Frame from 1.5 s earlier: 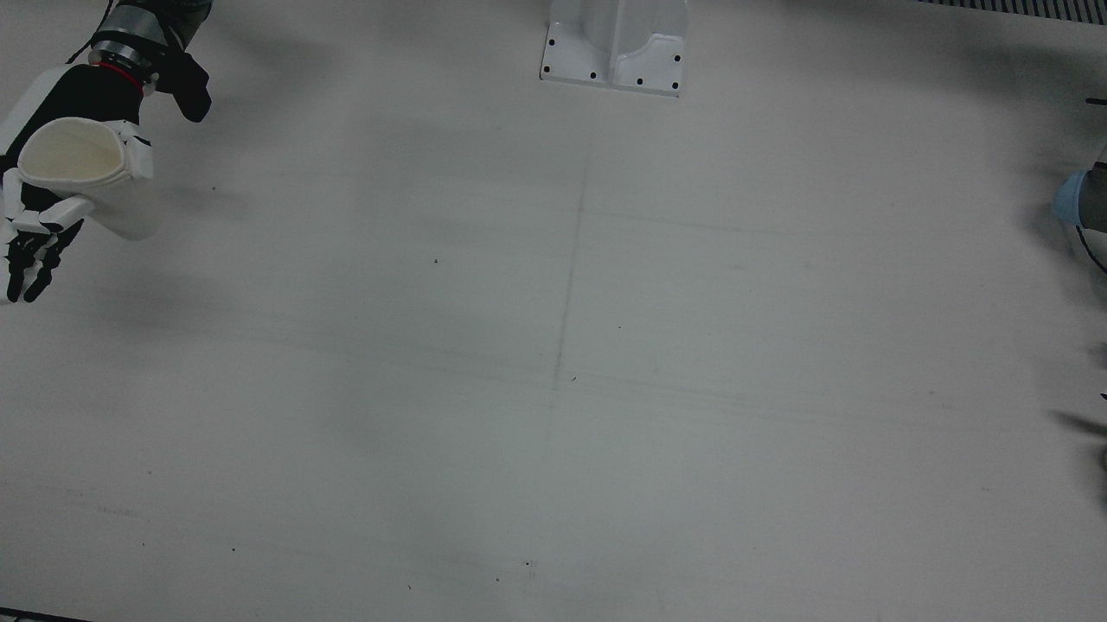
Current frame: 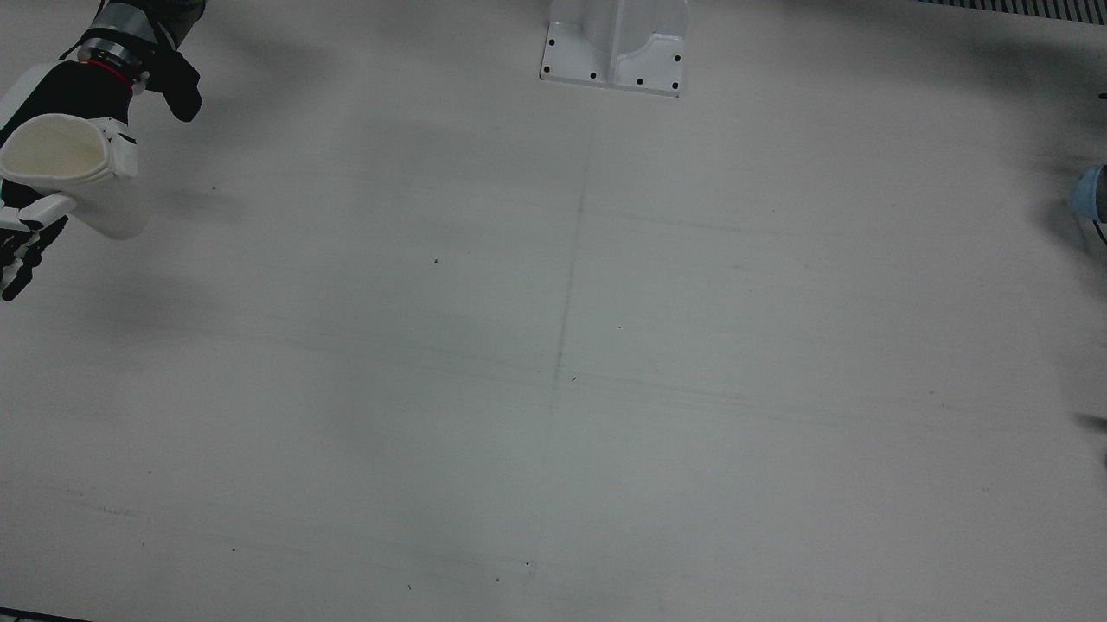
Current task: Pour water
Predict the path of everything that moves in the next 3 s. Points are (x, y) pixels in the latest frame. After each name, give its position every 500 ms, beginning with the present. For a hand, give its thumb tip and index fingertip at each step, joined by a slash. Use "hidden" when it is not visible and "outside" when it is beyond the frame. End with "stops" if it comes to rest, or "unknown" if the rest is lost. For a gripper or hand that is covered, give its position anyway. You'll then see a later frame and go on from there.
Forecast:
white paper cup: (74, 173) (57, 190) (53, 232) (49, 275) (46, 288) (44, 293) (42, 299)
left robot hand: (131, 173)/(73, 206) (113, 194)/(53, 223) (103, 237)/(45, 262) (92, 280)/(38, 301) (92, 286)/(26, 315) (96, 282)/(14, 322) (99, 278)/(2, 328)

